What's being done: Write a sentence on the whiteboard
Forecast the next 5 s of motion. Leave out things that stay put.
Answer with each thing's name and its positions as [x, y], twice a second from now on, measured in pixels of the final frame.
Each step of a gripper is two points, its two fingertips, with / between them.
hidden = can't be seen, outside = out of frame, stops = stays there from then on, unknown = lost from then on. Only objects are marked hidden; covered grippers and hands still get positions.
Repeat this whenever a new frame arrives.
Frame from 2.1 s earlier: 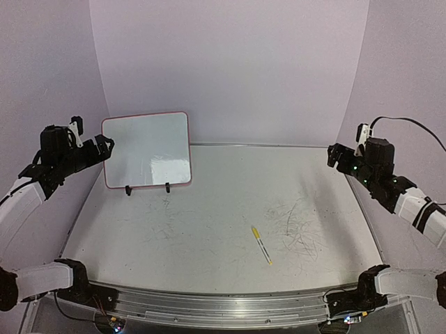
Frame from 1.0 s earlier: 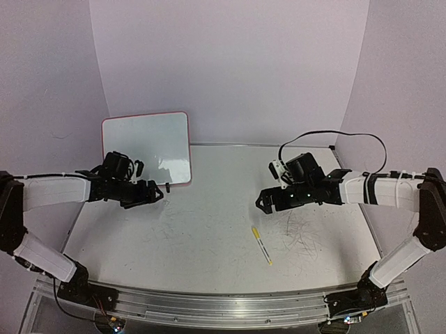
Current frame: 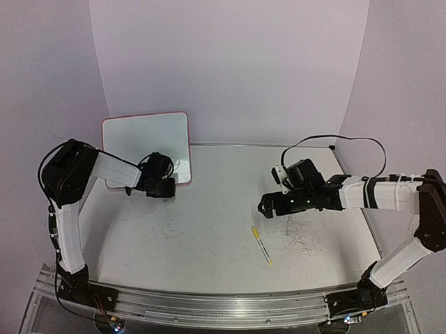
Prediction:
pink-framed whiteboard: [147, 150] [156, 152] [181, 157] [205, 161] [205, 161] [205, 161] [205, 161] [208, 162] [218, 166] [241, 176] [251, 185]
left gripper: [168, 191]/[172, 189] [178, 194]/[181, 193] [203, 202]/[205, 201] [221, 210]/[224, 208] [215, 218]/[219, 210] [176, 207]/[182, 200] [164, 207]/[172, 199] [159, 205]/[167, 197] [160, 206]/[168, 199] [166, 211]/[173, 204] [173, 214]/[180, 206]
right gripper: [262, 212]/[258, 206] [261, 208]/[257, 203] [265, 205]/[261, 200] [264, 202]/[261, 197] [242, 202]/[239, 197] [212, 208]/[213, 203] [213, 208]/[220, 204] [224, 207]/[227, 206] [239, 211]/[242, 210] [265, 222]/[268, 221] [276, 233]/[279, 232]

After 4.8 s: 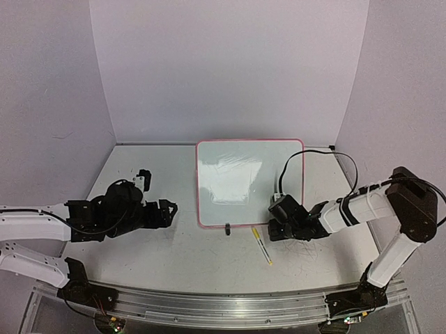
white marker pen: [262, 246] [262, 246] [262, 246] [262, 246] hidden hidden [246, 231] [233, 217] [228, 213] [218, 191] [217, 172]
yellow marker cap: [256, 232] [256, 232] [256, 232] [255, 233] [254, 235] [244, 228] [231, 217] [216, 204] [211, 201] [199, 181] [197, 165]
left gripper: [171, 213]/[177, 205] [176, 215]/[183, 207] [178, 213]/[185, 206] [180, 212]/[187, 205] [185, 209]/[191, 203] [209, 209]/[213, 203] [227, 209]/[229, 204] [229, 207]/[230, 202] [220, 200]/[221, 197] [207, 179]/[208, 176] [205, 162]/[205, 158]
right gripper: [275, 230]/[278, 229] [277, 238]/[281, 236] [269, 249]/[267, 242] [262, 255]/[260, 247] [261, 252]/[264, 249] [257, 246]/[259, 243] [247, 235]/[249, 232] [233, 222]/[235, 219] [234, 219]/[234, 215] [231, 199]/[230, 194] [219, 179]/[221, 173]

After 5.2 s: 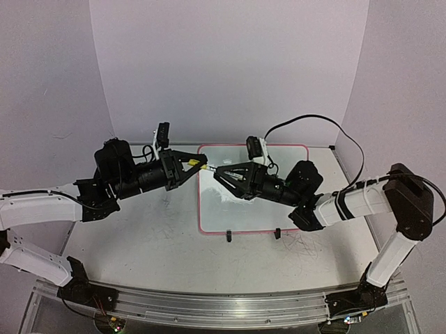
white marker pen: [218, 170] [217, 168] [217, 170] [218, 176] [243, 188] [263, 177] [270, 167] [277, 160] [285, 155] [284, 157] [263, 164]
yellow marker cap: [198, 164] [197, 162] [196, 165] [193, 168] [163, 166] hidden hidden hidden [155, 217] stops
left gripper: [206, 161]/[206, 157] [206, 159]/[206, 155] [205, 161]/[205, 158] [202, 166]/[202, 162] [171, 163]/[170, 160] [156, 175]/[157, 173] [156, 210]/[159, 209] [154, 215]/[160, 213] [154, 210]/[163, 206] [163, 182]/[168, 178] [173, 165]/[178, 161]
right gripper: [214, 176]/[217, 168] [212, 173]/[214, 166] [211, 175]/[214, 167] [213, 175]/[215, 171] [239, 189]/[241, 185] [261, 178]/[262, 174] [266, 167]/[268, 164] [273, 160]/[275, 157] [280, 155]/[282, 151] [279, 157]/[281, 154] [259, 164]/[260, 161]

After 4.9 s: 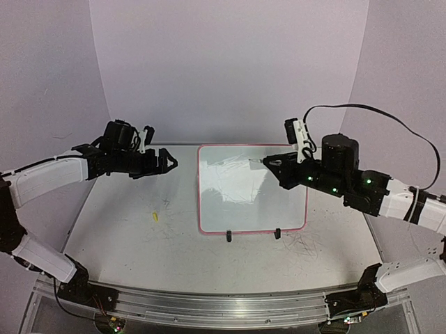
white marker pen: [268, 162] [247, 169] [240, 164] [236, 162] [236, 161] [236, 160] [230, 167] [228, 168] [224, 175] [218, 182] [217, 181]
left gripper: [172, 166]/[178, 162] [176, 162]/[180, 158] [183, 160]/[187, 156] [189, 161]/[193, 156] [199, 168]/[201, 164] [202, 170]/[203, 167] [203, 171]/[203, 168] [204, 171]/[204, 168] [205, 172]/[205, 170] stops
right gripper: [263, 163]/[264, 159] [242, 169]/[244, 166] [235, 165]/[237, 162] [232, 162]/[233, 160] [232, 162]/[233, 159] [232, 161]/[233, 158] [226, 167]/[227, 165] [223, 168]/[225, 166] [220, 175]/[221, 172] [213, 182]/[214, 180] [213, 181]/[214, 179]

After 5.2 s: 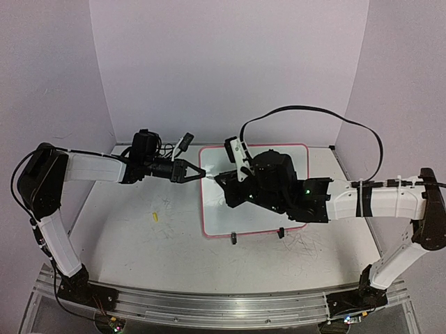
white marker pen: [218, 179] [222, 179] [222, 181] [223, 180] [224, 181] [222, 181] [219, 181] [216, 185] [216, 190] [219, 193] [224, 192]
right gripper: [214, 180]/[215, 177] [218, 179]/[220, 176] [217, 182]/[220, 179] [219, 181]/[221, 178] [219, 182]/[221, 179] [218, 181]/[220, 179] [214, 182]/[216, 179] [211, 186]/[213, 183] [212, 191]/[214, 188] [214, 194]/[216, 192] [220, 192]/[222, 189]

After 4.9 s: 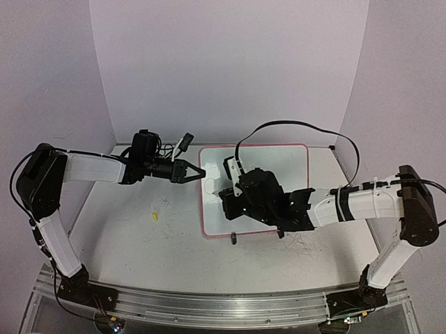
white marker pen: [223, 194] [229, 184] [228, 188] [227, 187] [225, 188] [226, 191] [228, 193] [230, 190] [228, 186] [228, 185] [236, 184]
right gripper: [218, 195]/[220, 192] [225, 185]/[227, 182] [224, 189]/[226, 186] [223, 188]/[225, 185] [221, 188]/[223, 186] [221, 191]/[223, 189] [224, 194]/[226, 191] [226, 191]/[228, 188] [224, 186]/[226, 184] [224, 186]/[226, 183] [231, 184]/[233, 182]

